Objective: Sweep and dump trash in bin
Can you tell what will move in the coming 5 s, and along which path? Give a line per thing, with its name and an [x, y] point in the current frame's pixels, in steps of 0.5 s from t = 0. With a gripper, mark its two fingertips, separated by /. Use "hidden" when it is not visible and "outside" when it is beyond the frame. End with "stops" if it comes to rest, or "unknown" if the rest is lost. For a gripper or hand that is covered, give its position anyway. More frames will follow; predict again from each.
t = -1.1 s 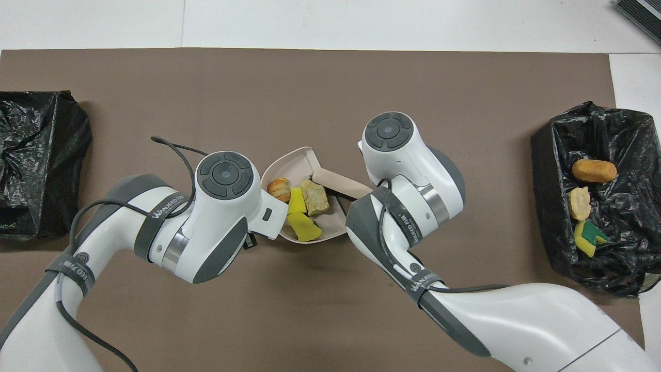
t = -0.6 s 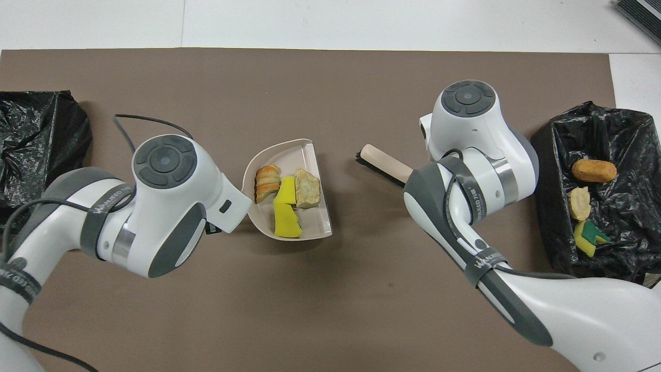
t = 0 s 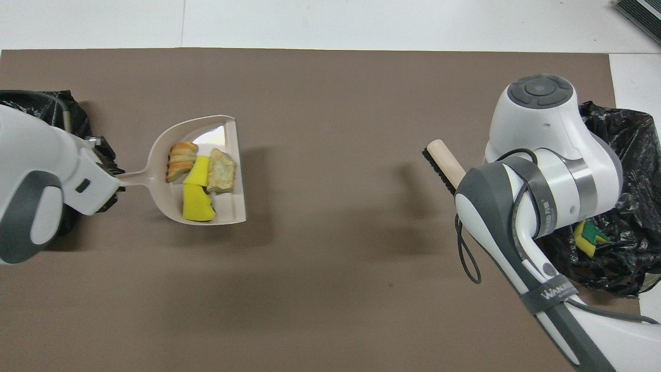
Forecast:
beige dustpan: [186, 172] [104, 160] hidden hidden hidden hidden hidden [90, 159] [182, 164] [276, 165] [292, 160]
beige hand brush: [469, 203] [489, 218] [431, 247] [369, 279] [326, 303] [314, 308] [311, 310] stops
striped orange bread roll: [181, 161] [103, 150] hidden hidden [29, 176] [29, 176] [29, 176] hidden [29, 176] stops
pale bread chunk: [221, 170] [143, 159] hidden hidden [1, 136] [7, 140] [11, 143] hidden [11, 143] stops
yellow sponge scrap: [198, 190] [121, 180] hidden hidden [1, 164] hidden hidden hidden hidden hidden hidden
robot's left gripper: [117, 186]/[116, 171] outside outside outside outside outside outside outside [200, 210]/[187, 204] [287, 205]/[273, 205] [301, 195]/[288, 195]
robot's right gripper: [499, 217]/[489, 223] [513, 246]/[502, 249] [454, 281]/[443, 283] [376, 310]/[364, 311] [330, 340]/[318, 341] [327, 336]/[312, 338] [372, 283]/[327, 286] [462, 215]/[417, 220] [554, 183]/[507, 185] [613, 188]/[559, 190] [615, 188]/[561, 190]

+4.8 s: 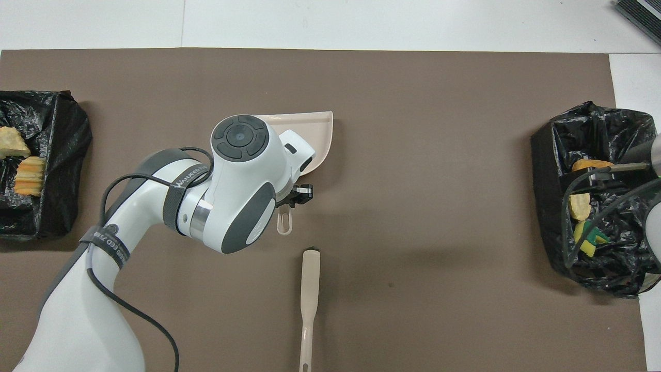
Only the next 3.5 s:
robot's left gripper: [295, 196]/[281, 197] [307, 187]/[286, 188] [283, 179]/[242, 179] [183, 173]/[139, 169] [118, 168]/[70, 159] [64, 164]/[7, 152] [60, 193]/[2, 181] [60, 195]/[3, 184]
robot's right gripper: [615, 188]/[561, 190] [622, 188]/[568, 189] [645, 191]/[590, 188] outside/[606, 193] [659, 190]/[599, 190] [660, 183]/[599, 183] stops

